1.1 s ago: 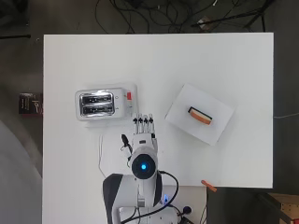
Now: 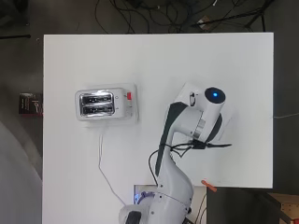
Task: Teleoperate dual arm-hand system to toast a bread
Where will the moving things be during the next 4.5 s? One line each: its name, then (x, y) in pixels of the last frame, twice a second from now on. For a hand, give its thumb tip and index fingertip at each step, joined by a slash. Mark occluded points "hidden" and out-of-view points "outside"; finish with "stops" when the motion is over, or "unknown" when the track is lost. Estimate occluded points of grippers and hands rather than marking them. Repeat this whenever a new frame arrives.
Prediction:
bread slice with orange-brown crust: hidden (200, 117) hidden (192, 112) (124, 98) (90, 103) (88, 103) (92, 102) (95, 101) (97, 100)
white five-fingered robot hand: (183, 118)/(187, 105) (203, 123)/(205, 112) (199, 121)/(203, 114) (192, 116)/(197, 109) (127, 103)/(129, 95) (94, 107)/(94, 99) (98, 107)/(96, 98) (112, 107)/(110, 97) (127, 107)/(123, 96) (136, 107)/(132, 95)

